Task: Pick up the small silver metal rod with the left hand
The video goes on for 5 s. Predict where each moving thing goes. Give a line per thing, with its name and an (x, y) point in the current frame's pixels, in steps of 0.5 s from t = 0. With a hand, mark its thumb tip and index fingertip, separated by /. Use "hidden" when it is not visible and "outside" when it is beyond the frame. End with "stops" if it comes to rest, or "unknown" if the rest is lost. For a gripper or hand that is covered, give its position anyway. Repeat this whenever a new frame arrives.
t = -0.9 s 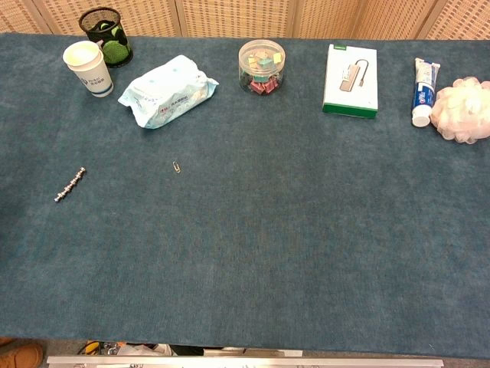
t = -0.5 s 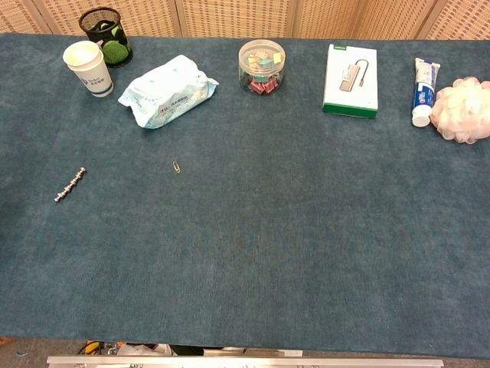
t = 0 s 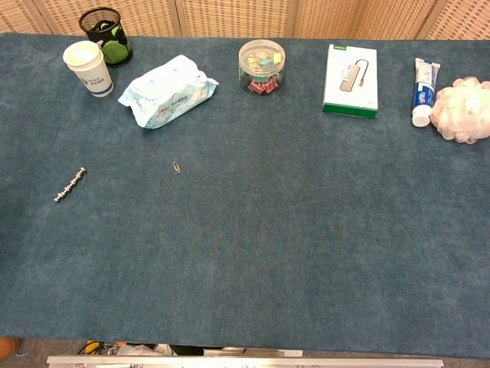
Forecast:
small silver metal rod: (70, 185) (70, 185) (70, 185) (70, 185) (70, 184) (69, 180) (70, 174) (70, 171) (71, 170) (72, 165) (72, 163)
left robot hand: outside (41, 198)/(51, 155) (59, 203)/(67, 161) (65, 204)/(67, 173) (69, 200)/(69, 172) (63, 189)/(61, 162) (61, 181)/(60, 154) (59, 180)/(57, 153) (59, 176)/(56, 149) (64, 165)/(61, 139) (65, 169)/(63, 143)

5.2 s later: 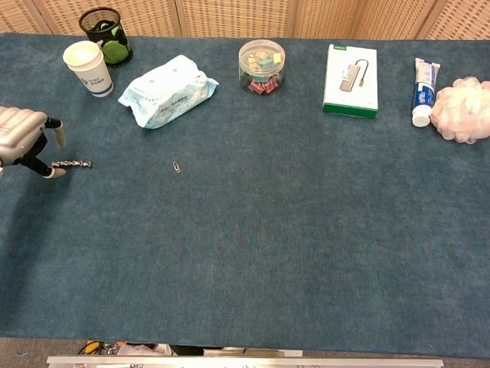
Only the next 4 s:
small silver metal rod: (72, 163) (72, 163) (72, 163) (72, 163) (72, 163) (72, 163) (71, 163) (73, 158) (70, 150)
left robot hand: (64, 172)/(63, 146) (66, 167)/(61, 151) (65, 167)/(63, 154) (65, 168)/(62, 157) (64, 168)/(61, 159) (64, 168)/(60, 161) (64, 167)/(59, 161) (65, 164)/(59, 157) (63, 150)/(57, 144)

